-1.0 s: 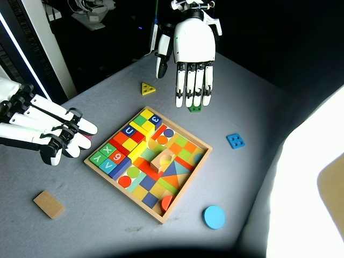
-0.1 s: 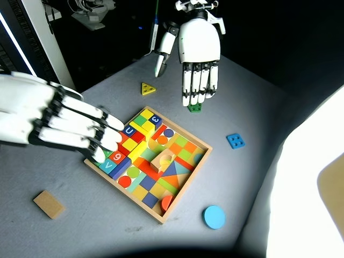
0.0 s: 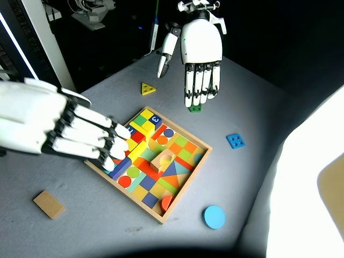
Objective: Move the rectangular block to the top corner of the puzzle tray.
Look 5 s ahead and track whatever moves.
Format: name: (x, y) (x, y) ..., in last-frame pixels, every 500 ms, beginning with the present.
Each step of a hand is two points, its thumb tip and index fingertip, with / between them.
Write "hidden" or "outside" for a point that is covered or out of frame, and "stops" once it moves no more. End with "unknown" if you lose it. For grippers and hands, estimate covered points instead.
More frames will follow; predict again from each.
left robot hand: (94, 114)/(130, 135) (125, 132)/(159, 141) (134, 123)/(169, 138) (144, 137)/(175, 149) (151, 146)/(178, 155) (155, 154)/(177, 160) (153, 156)/(175, 163) (151, 158)/(172, 166) (145, 164)/(167, 174) (135, 174)/(160, 185) (141, 185)/(166, 198)
right robot hand: (159, 77)/(188, 106) (166, 82)/(193, 109) (157, 81)/(184, 109) (156, 81)/(184, 111) (156, 81)/(184, 111) (155, 82)/(183, 111) stops

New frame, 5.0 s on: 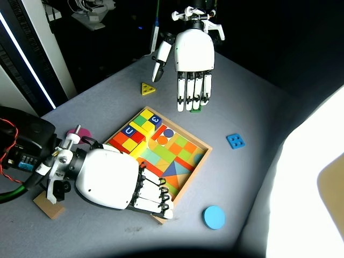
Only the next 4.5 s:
left robot hand: (141, 185)/(166, 198) (147, 191)/(169, 205) (151, 189)/(175, 205) (146, 187)/(171, 201) (142, 184)/(166, 198) (145, 188)/(167, 200) (146, 188)/(173, 207) (138, 182)/(170, 205) (109, 166)/(143, 193) (83, 153)/(107, 181)
right robot hand: (154, 82)/(181, 111) (154, 82)/(181, 111) (154, 83)/(181, 112) (154, 83)/(181, 112) (155, 83)/(182, 112) (155, 83)/(182, 111) (155, 83)/(182, 111) (155, 83)/(181, 112) (164, 83)/(190, 109) (176, 83)/(203, 106)

